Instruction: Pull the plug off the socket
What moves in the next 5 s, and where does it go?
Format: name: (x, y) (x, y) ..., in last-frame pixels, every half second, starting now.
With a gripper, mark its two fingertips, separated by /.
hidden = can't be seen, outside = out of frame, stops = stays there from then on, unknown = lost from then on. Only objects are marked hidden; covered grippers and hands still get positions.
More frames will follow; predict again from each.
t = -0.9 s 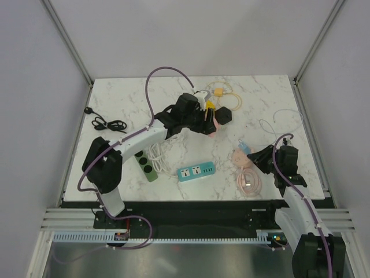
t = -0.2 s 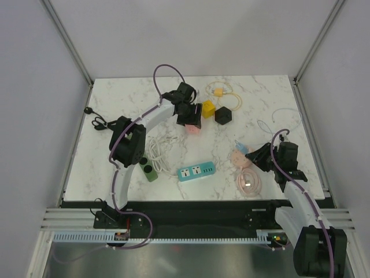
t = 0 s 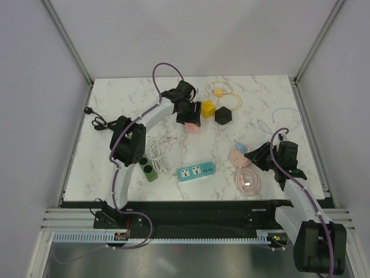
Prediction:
pink cube socket: (192, 124) (195, 118) hidden hidden (195, 113) stops
round pink socket with coiled cord: (240, 158) (239, 158) (239, 159) (238, 160) (237, 161) (237, 160) (236, 159) (236, 160) (235, 163) stops
robot's left gripper: (189, 125)/(200, 125) (186, 118)/(201, 119) (184, 114)/(198, 114) (221, 148)/(229, 153) (230, 152)/(239, 160) (234, 148)/(242, 154) (236, 147)/(243, 152) (237, 148)/(243, 153) (235, 151)/(240, 156) (233, 152)/(239, 156) (231, 151)/(238, 155)
robot's right gripper: (245, 155)/(249, 158) (245, 155)/(249, 158) (245, 156)/(249, 160) (243, 157)/(247, 161) (242, 157)/(245, 161) (241, 157)/(244, 160) (241, 157)/(244, 161) (241, 158)/(244, 161) (240, 161)/(244, 165) stops

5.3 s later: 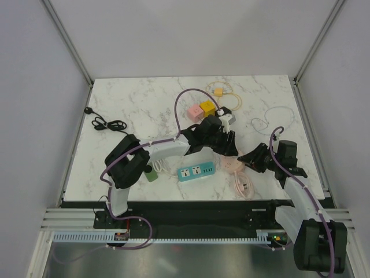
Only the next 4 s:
round pink socket with coiled cord: (234, 163) (238, 160) (238, 160) (238, 160) (238, 158) (239, 151) (241, 145) (241, 141) (241, 140)
robot's left gripper: (230, 150)/(237, 153) (228, 138)/(236, 141) (207, 129)/(215, 132) (201, 123)/(209, 127) (203, 125)/(210, 129) (197, 123)/(213, 129) (184, 137)/(201, 142) (173, 154)/(188, 158) (172, 172)/(181, 174)
robot's right gripper: (240, 159)/(243, 162) (245, 159)/(249, 162) (245, 158)/(249, 162) (245, 158)/(249, 161) (245, 156)/(249, 159) (246, 150)/(249, 154) (247, 137)/(250, 141) (249, 132)/(264, 141) (213, 155)/(229, 154)

